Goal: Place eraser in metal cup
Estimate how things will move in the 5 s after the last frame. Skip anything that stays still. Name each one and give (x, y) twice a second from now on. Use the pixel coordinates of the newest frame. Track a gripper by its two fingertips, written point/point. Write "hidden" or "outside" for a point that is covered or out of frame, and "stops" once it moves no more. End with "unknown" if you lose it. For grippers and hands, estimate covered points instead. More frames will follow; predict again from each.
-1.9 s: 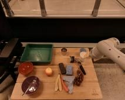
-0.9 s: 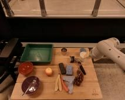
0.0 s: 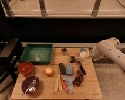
robot's right gripper: (95, 61)/(85, 58) (93, 61)/(83, 59) (84, 64)/(74, 62) (74, 64)/(65, 63) (73, 65)/(64, 64) (68, 66)/(60, 65) (66, 65)/(58, 65) (65, 65)/(57, 65) (66, 66)/(58, 66) (65, 67)/(60, 67) (63, 68)/(62, 68)

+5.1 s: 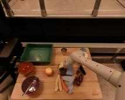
black eraser: (62, 69) (62, 65) (67, 63) (69, 62) (72, 59) (75, 55) (74, 52) (72, 51) (71, 51) (67, 50) (65, 50)
robot's right gripper: (63, 68)/(62, 68) (64, 63)/(63, 63) (69, 61)/(68, 61) (70, 61)/(70, 60) (73, 60)/(72, 60) (79, 55)/(78, 54) (75, 50)/(74, 50) (74, 49)/(73, 49) (73, 49)/(72, 49) (69, 49)/(69, 49) (69, 49)/(63, 47)

